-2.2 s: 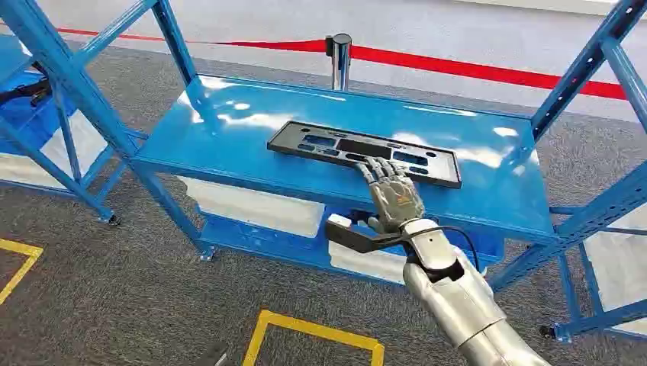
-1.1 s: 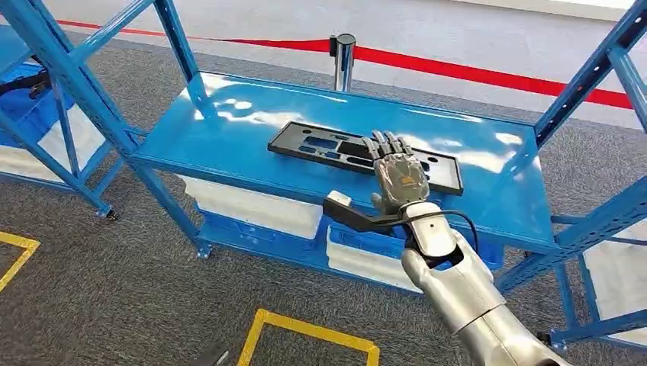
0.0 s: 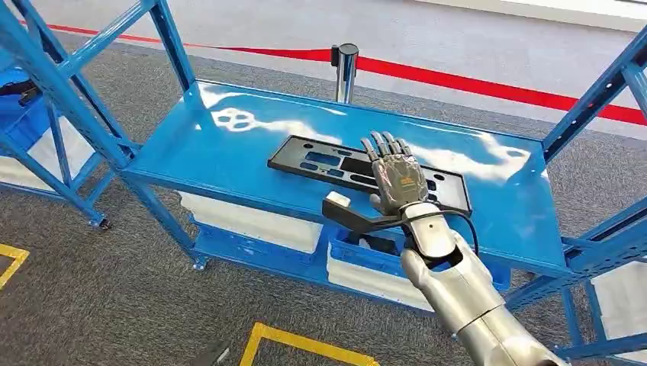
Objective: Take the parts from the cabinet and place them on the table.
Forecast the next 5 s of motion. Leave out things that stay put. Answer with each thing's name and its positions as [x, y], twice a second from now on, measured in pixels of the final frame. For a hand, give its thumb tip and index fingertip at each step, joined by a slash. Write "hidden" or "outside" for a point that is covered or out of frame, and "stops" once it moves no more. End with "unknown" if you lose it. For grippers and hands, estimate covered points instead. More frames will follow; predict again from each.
black plastic license plate bracket: [370, 173] [361, 177] [377, 184] [374, 187] [370, 190] [371, 194] [378, 200] [376, 200] [373, 199] [372, 198] [379, 198]
right robot hand: [372, 197]/[363, 140] [369, 196]/[360, 138] [371, 199]/[362, 143] [370, 200]/[361, 150] [369, 200]/[360, 157] [370, 202]/[362, 165] [377, 207]/[369, 176] [379, 210]/[373, 187] [381, 212]/[376, 195] [378, 211]/[372, 192] [386, 211]/[381, 191]

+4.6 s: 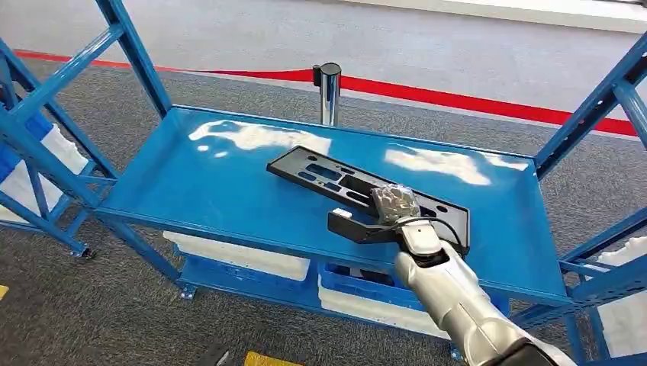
black plastic license plate bracket: [371, 198] [381, 198] [386, 193] [391, 187] [396, 182] [422, 191] [447, 201] [473, 210] [472, 207] stops
right robot hand: [377, 210]/[371, 191] [388, 211]/[383, 191] [404, 222]/[405, 200] [421, 232]/[426, 209] [437, 243]/[448, 218] [459, 266]/[477, 227] [482, 288]/[506, 237] [504, 311]/[536, 246] stops

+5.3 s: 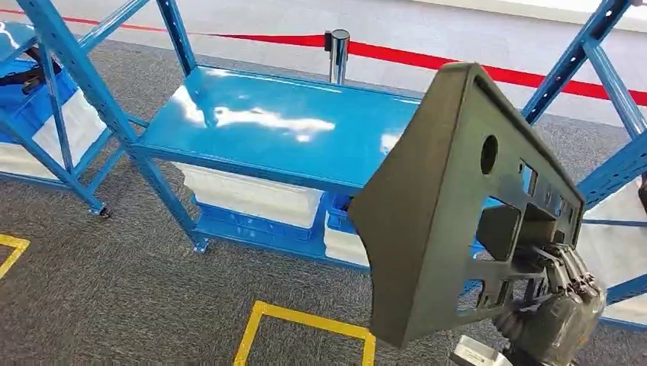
black plastic license plate bracket: [471, 202] [486, 214] [501, 225] [516, 221] [531, 213] [537, 205] [516, 196] [528, 204] [527, 213] [529, 219] [531, 221]
right robot hand: [500, 313]/[534, 250] [511, 328]/[545, 263] [522, 342]/[557, 276] [527, 341]/[563, 276] [530, 336]/[568, 272] [529, 329]/[568, 266] [515, 318]/[553, 258] [519, 328]/[561, 267] [521, 334]/[560, 271] [526, 338]/[566, 274] [528, 339]/[568, 276]

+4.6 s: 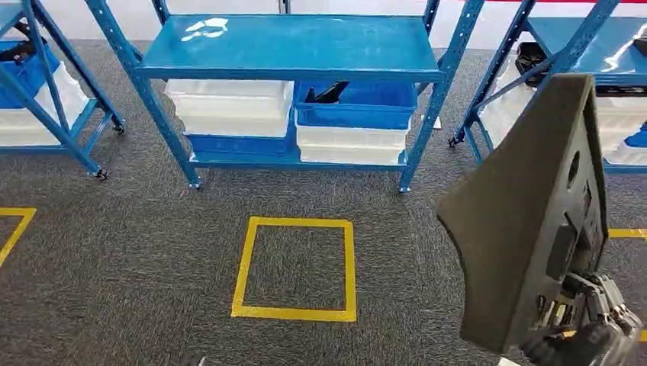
black plastic license plate bracket: [530, 220] [531, 221] [532, 222] [532, 221] [535, 218] [580, 220] [597, 224] [606, 227] [610, 233] [609, 233] [609, 226]
right robot hand: [528, 339]/[567, 275] [529, 339]/[568, 277] [530, 339]/[569, 278] [528, 339]/[568, 277] [532, 338]/[573, 276] [554, 338]/[606, 287] [563, 342]/[618, 292] [567, 346]/[624, 293] [568, 341]/[625, 292] [565, 336]/[623, 289] [564, 330]/[620, 287]

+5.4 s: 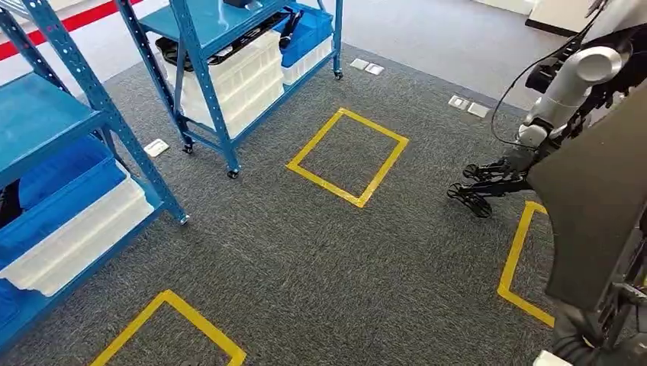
black plastic license plate bracket: [609, 220] [615, 230] [611, 218] [611, 220] [607, 218] [596, 219] [581, 221] [592, 224] [589, 221] [580, 227] [574, 243]
right robot hand: [563, 326]/[618, 286] [569, 330]/[624, 294] [566, 326]/[620, 288] [567, 328]/[624, 291] [569, 329]/[623, 290] [575, 338]/[617, 295] [582, 348]/[606, 301] [579, 347]/[608, 301] [558, 341]/[597, 296] [553, 339]/[588, 300] [562, 340]/[586, 311]

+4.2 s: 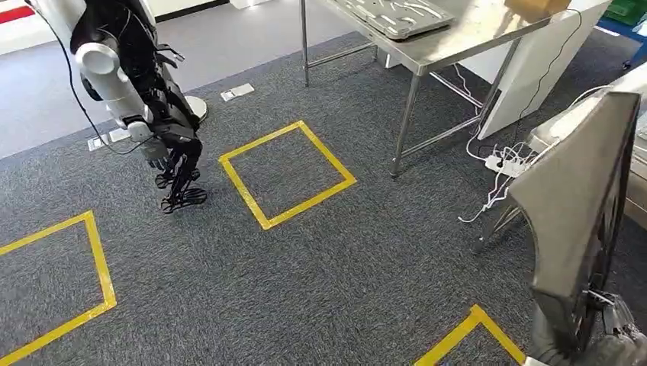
black plastic license plate bracket: [583, 218] [577, 234] [571, 249] [559, 261] [550, 256] [561, 242] [561, 233] [562, 233] [559, 234] [557, 234] [558, 226]
right robot hand: [548, 338]/[588, 293] [557, 339]/[587, 304] [566, 341]/[585, 316] [572, 339]/[581, 320] [597, 325]/[597, 301] [634, 317]/[629, 294] outside outside outside outside outside

